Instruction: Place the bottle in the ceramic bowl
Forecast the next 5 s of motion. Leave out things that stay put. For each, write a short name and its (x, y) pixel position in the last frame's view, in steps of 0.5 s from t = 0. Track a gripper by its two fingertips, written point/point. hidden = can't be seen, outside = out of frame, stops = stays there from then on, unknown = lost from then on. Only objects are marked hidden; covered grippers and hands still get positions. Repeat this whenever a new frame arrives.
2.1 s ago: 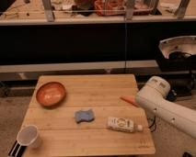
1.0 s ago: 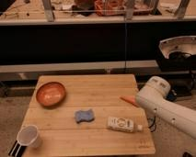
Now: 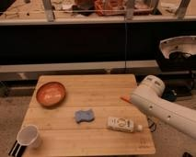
white labeled plastic bottle: (123, 125) (123, 125) (123, 125) (123, 125) (123, 125) (123, 125) (123, 125) (123, 128) (121, 130) (120, 129) (119, 127)
robot's right gripper: (154, 122)/(133, 105) (149, 127)/(130, 109) (143, 131)/(126, 113) (139, 133)/(123, 114) (136, 136)/(123, 115) (134, 138)/(120, 118) (131, 140)/(118, 120) (127, 139)/(117, 124) (123, 135)/(119, 129) (120, 130)/(120, 129) (119, 129)/(118, 127)

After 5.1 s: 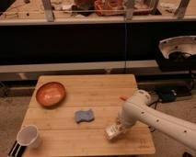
white labeled plastic bottle: (119, 127) (116, 121) (111, 115) (105, 110) (98, 106) (91, 102) (85, 100) (80, 98) (76, 95) (72, 93) (68, 91)
robot's right gripper: (119, 127)/(118, 125) (117, 123)/(116, 122) (110, 114)/(110, 113) (103, 109)/(102, 108) (96, 106)/(95, 105) (91, 103)/(90, 102) (86, 100)/(85, 99) (81, 98)/(80, 97) (77, 96)/(76, 95) (73, 93)/(72, 92) (69, 92)/(68, 91)

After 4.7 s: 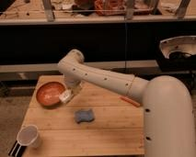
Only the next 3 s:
white labeled plastic bottle: (70, 91) (66, 91) (62, 90) (59, 88) (55, 88) (53, 88) (52, 88)
robot's right gripper: (71, 92)/(70, 91) (65, 91)/(64, 91) (62, 90)/(61, 89) (60, 89)/(59, 88) (56, 88)/(55, 88) (54, 89)/(51, 88) (57, 91)/(48, 86)

